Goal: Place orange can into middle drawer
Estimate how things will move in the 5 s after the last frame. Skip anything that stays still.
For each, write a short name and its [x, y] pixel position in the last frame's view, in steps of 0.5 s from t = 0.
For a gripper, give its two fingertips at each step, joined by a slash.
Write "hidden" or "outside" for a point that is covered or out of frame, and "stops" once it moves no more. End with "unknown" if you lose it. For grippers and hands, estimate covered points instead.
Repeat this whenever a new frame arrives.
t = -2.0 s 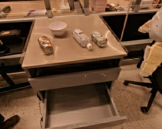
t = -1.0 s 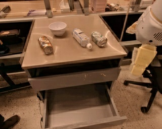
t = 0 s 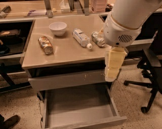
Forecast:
robot gripper: [110, 80]/[98, 35] [97, 73]/[92, 33] [85, 63]/[84, 28] [79, 61]/[78, 27] [68, 62]/[70, 30] [58, 59]/[62, 29] [53, 56]/[59, 29] [48, 54]/[57, 30] [42, 52]/[54, 32] [42, 49]/[57, 34] [40, 47]/[54, 35]

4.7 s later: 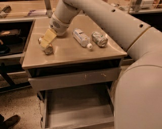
orange can: [45, 45] [45, 45] [45, 45] [45, 45] [45, 45] [44, 46] [42, 46] [42, 48] [47, 50] [52, 52] [58, 61]
robot gripper: [42, 48]/[57, 34] [39, 46]/[53, 36] [37, 46]/[51, 37] [36, 48]/[51, 39] [33, 51]/[50, 42] [35, 51]/[47, 43] [36, 50]/[45, 43] [39, 51]/[45, 45] [44, 53]/[49, 47] [48, 56]/[54, 49] [54, 65]/[59, 58]

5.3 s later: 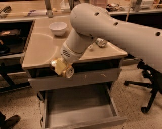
orange can: [62, 68] [64, 77] [66, 87] [68, 97] [70, 107] [71, 106] [72, 104] [71, 107] [71, 107] [72, 107] [73, 107]
robot gripper: [58, 73]/[64, 65] [60, 82]/[66, 75] [62, 92]/[68, 84] [63, 101]/[69, 94] [65, 110]/[71, 104] [67, 108]/[72, 103] [68, 106]/[73, 102] [68, 108]/[72, 104] [68, 107]/[73, 105] [69, 107]/[73, 105] [70, 108]/[73, 106]

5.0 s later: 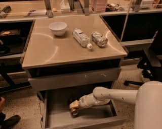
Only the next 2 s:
orange can: [73, 107] [73, 108] [73, 108] [71, 108] [65, 108]
robot gripper: [70, 108]/[73, 106] [69, 109]/[73, 107] [70, 108]/[73, 107] [69, 108]/[73, 108] [66, 105]/[72, 110]

